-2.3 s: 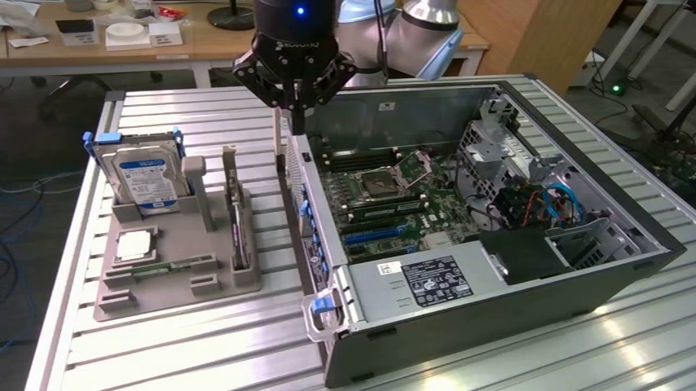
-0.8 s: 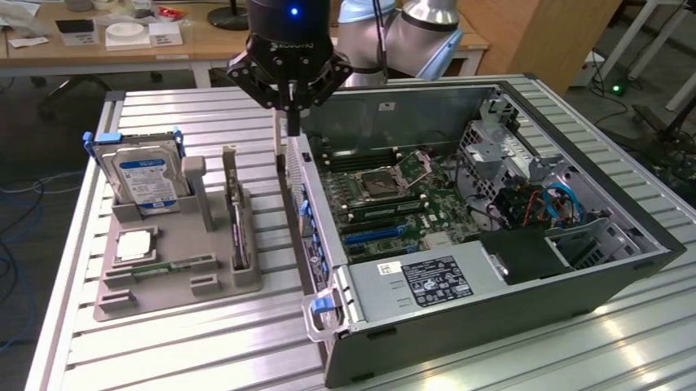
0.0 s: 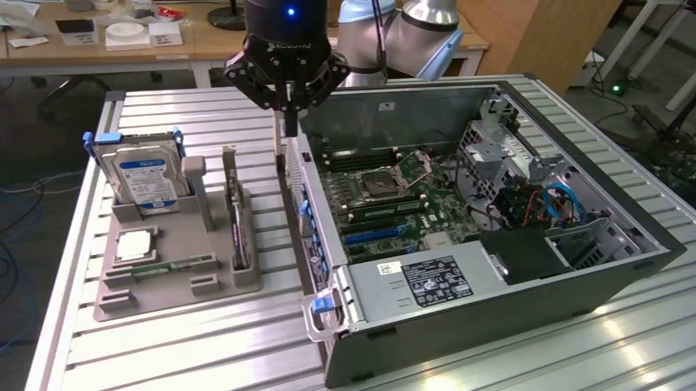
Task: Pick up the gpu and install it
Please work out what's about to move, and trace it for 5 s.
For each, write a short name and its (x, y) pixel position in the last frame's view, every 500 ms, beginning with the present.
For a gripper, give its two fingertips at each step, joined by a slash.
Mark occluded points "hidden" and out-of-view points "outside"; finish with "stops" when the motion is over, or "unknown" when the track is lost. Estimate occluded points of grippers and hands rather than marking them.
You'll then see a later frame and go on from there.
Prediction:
gripper: (291, 133)/(290, 133) (290, 134)/(289, 134) (288, 134)/(287, 134) (286, 135)/(286, 135) (285, 135)/(284, 135) (283, 135)/(283, 135) (282, 136)/(281, 136) (280, 136)/(280, 136) stops

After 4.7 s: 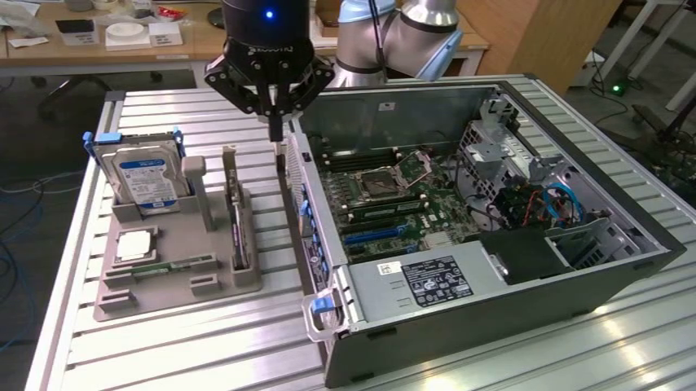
gripper: (276, 138)/(276, 138) (275, 138)/(274, 138) (273, 139)/(273, 139) (272, 139)/(271, 139) (270, 140)/(270, 140) (269, 140)/(268, 140) (267, 140)/(266, 140) (265, 141)/(264, 141) stops

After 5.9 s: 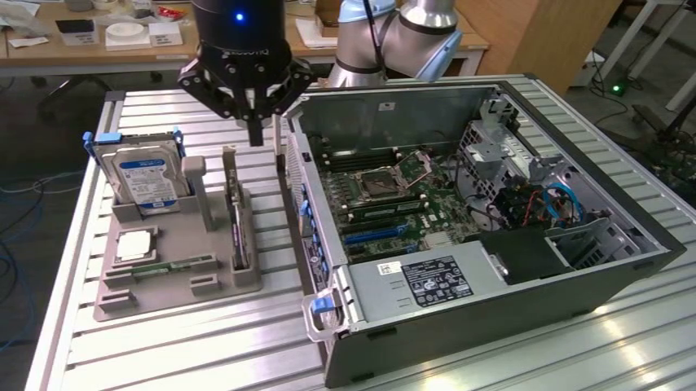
gripper: (257, 142)/(257, 142) (255, 143)/(255, 143) (253, 143)/(253, 143) (252, 143)/(251, 143) (250, 144)/(249, 144) (248, 144)/(247, 144) (245, 145)/(245, 145) (243, 145)/(242, 145) (241, 146)/(240, 146) (237, 146)/(237, 146) (232, 147)/(232, 147)

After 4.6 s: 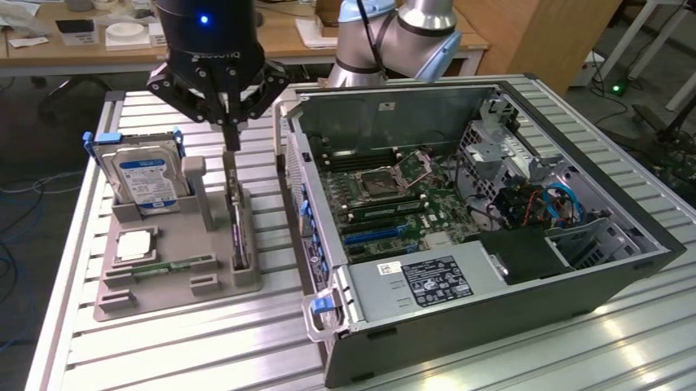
gripper: (235, 147)/(235, 147) (232, 147)/(231, 147) (229, 148)/(229, 148) (227, 148)/(226, 148) (225, 148)/(224, 148) (225, 148)/(224, 148) (225, 148)/(224, 148) (225, 148)/(223, 148) (234, 148)/(215, 149) (244, 146)/(204, 148) (249, 144)/(197, 147)

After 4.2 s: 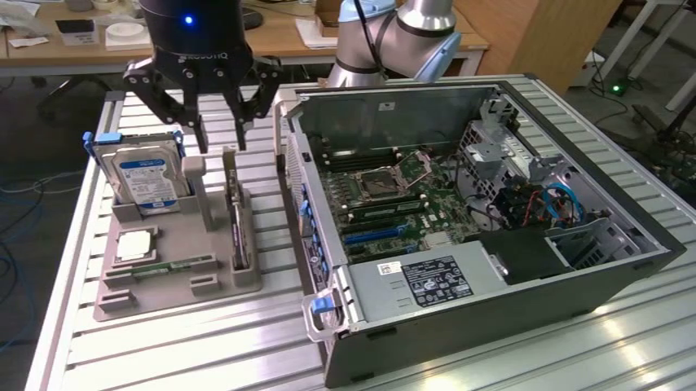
gripper: (236, 147)/(212, 149) (247, 145)/(201, 148) (249, 144)/(197, 148) (248, 144)/(197, 151) (247, 147)/(196, 155) (247, 152)/(198, 159) (248, 156)/(199, 164) (248, 159)/(200, 167) (249, 161)/(201, 169) (249, 165)/(202, 173) (250, 168)/(203, 176)

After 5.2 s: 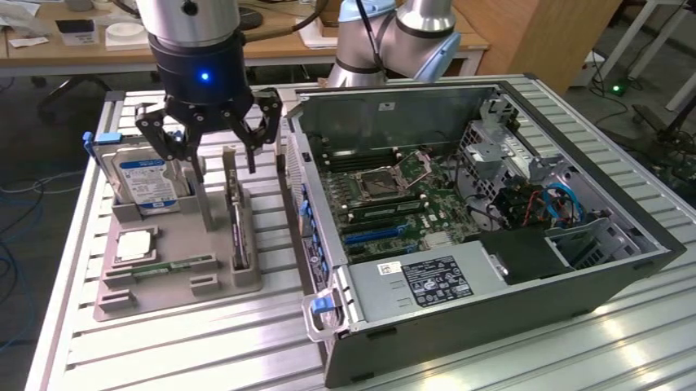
gripper: (250, 169)/(203, 178) (250, 173)/(204, 181) (251, 176)/(205, 185) (251, 180)/(206, 188) (251, 184)/(207, 192) (252, 188)/(208, 197) (252, 191)/(209, 200) (252, 193)/(209, 201) (253, 193)/(209, 201) (252, 192)/(209, 201) (252, 186)/(209, 194)

